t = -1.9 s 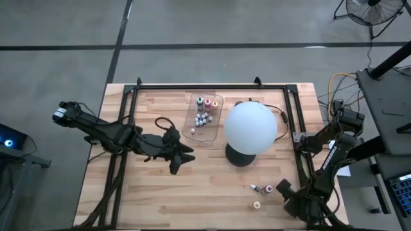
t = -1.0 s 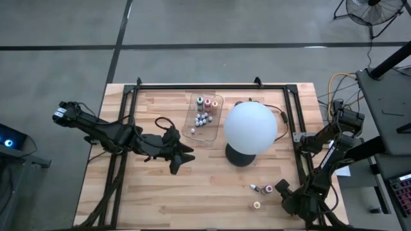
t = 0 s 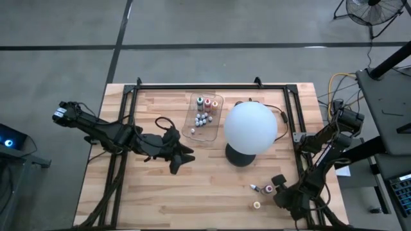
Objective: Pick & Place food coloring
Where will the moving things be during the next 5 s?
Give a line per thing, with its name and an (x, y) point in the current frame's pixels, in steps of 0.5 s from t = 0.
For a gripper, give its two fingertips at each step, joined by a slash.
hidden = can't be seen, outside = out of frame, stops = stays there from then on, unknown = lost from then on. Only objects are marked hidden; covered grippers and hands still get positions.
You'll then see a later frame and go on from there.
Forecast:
robot's right gripper: (280, 207)/(276, 200) (281, 208)/(277, 199) (281, 208)/(277, 199) (281, 208)/(277, 199) (279, 206)/(275, 199) (279, 206)/(278, 201) (269, 202)/(270, 197) (269, 200)/(270, 194) (279, 194)/(280, 189) (290, 200)/(289, 195) (281, 202)/(284, 201)

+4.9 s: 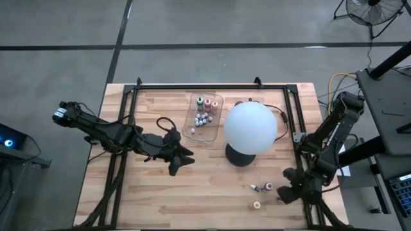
robot's left gripper: (194, 155)/(196, 161) (194, 155)/(196, 161) (194, 152)/(196, 158) (195, 151)/(197, 157) (195, 147)/(198, 152) (200, 149)/(204, 155) (209, 151)/(212, 156) stops
robot's right gripper: (286, 202)/(289, 200) (267, 201)/(271, 200) (273, 213)/(277, 214) (288, 201)/(291, 199) (292, 197)/(292, 191) (289, 205)/(289, 197) (281, 203)/(281, 195) (281, 205)/(281, 197) (278, 206)/(278, 198) stops

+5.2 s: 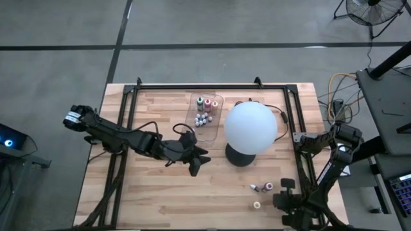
small food coloring bottle with white cap: hidden hidden hidden hidden hidden hidden (211, 98) (195, 101) stops
robot's left gripper: (208, 153)/(211, 159) (208, 158)/(211, 164) (214, 160)/(214, 167) (212, 151)/(211, 160) (210, 128)/(208, 136) (201, 111)/(198, 120) (190, 98)/(186, 107) (186, 100)/(180, 109) (193, 103)/(187, 111) (201, 105)/(194, 113) (203, 106)/(197, 112)
robot's right gripper: (278, 203)/(278, 201) (278, 209)/(278, 206) (267, 201)/(267, 199) (250, 171)/(251, 169) (234, 133)/(236, 130) (226, 109)/(228, 106) (208, 97)/(210, 94) (194, 100)/(196, 97) (195, 99)/(197, 96) (195, 101)/(197, 98) (194, 103)/(196, 100)

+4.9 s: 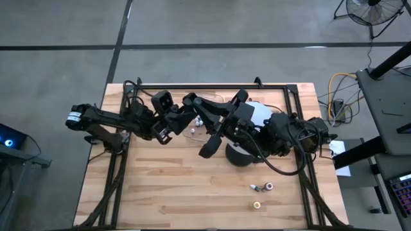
robot's left gripper: (203, 105)/(196, 113) (204, 107)/(199, 112) (203, 110)/(198, 114) (203, 110)/(201, 112) (206, 110)/(206, 111) (206, 107)/(206, 109) (196, 93)/(196, 95) (194, 94)/(194, 95) (196, 102)/(195, 103) (188, 103)/(188, 104) (179, 103)/(178, 104)
robot's right gripper: (195, 102)/(197, 99) (196, 104)/(199, 101) (196, 104)/(199, 102) (196, 105)/(199, 101) (201, 110)/(208, 100) (235, 104)/(244, 94) (261, 100)/(271, 91) (276, 99)/(284, 90) (274, 102)/(282, 93) (273, 104)/(280, 95) (272, 105)/(279, 96)

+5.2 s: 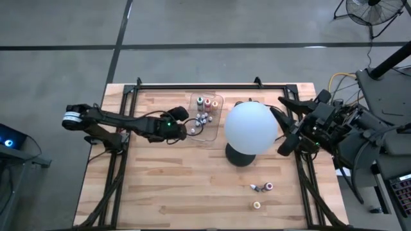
robot's left gripper: (176, 107)/(175, 108) (181, 114)/(180, 114) (186, 111)/(185, 111) (194, 108)/(193, 108) (194, 110)/(193, 110) (193, 110)/(192, 111) (193, 110)/(191, 111) (193, 107)/(190, 108) (191, 95)/(190, 98) (179, 88)/(181, 92) (175, 108)/(178, 115)
robot's right gripper: (270, 108)/(277, 99) (264, 115)/(271, 106) (261, 120)/(268, 111) (260, 120)/(267, 111) (259, 121)/(267, 112) (260, 121)/(267, 112) (260, 121)/(267, 112) (260, 121)/(267, 112) (261, 120)/(268, 111) (255, 134)/(261, 123) (251, 176)/(253, 157)

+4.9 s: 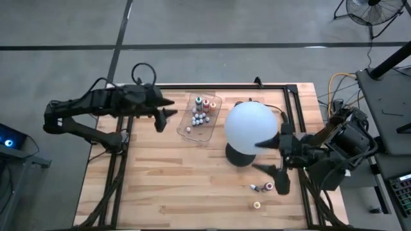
robot's left gripper: (175, 102)/(178, 109) (176, 117)/(177, 126) (179, 114)/(181, 120) (180, 116)/(182, 121) (181, 117)/(183, 122) (181, 120)/(184, 125) stops
robot's right gripper: (251, 166)/(254, 147) (255, 200)/(258, 181) (267, 205)/(271, 188) (275, 192)/(280, 178) (269, 194)/(273, 181) (268, 191)/(273, 178) (264, 196)/(268, 183) (261, 195)/(266, 183) (263, 194)/(268, 183) (262, 191)/(267, 182) (266, 190)/(267, 187)

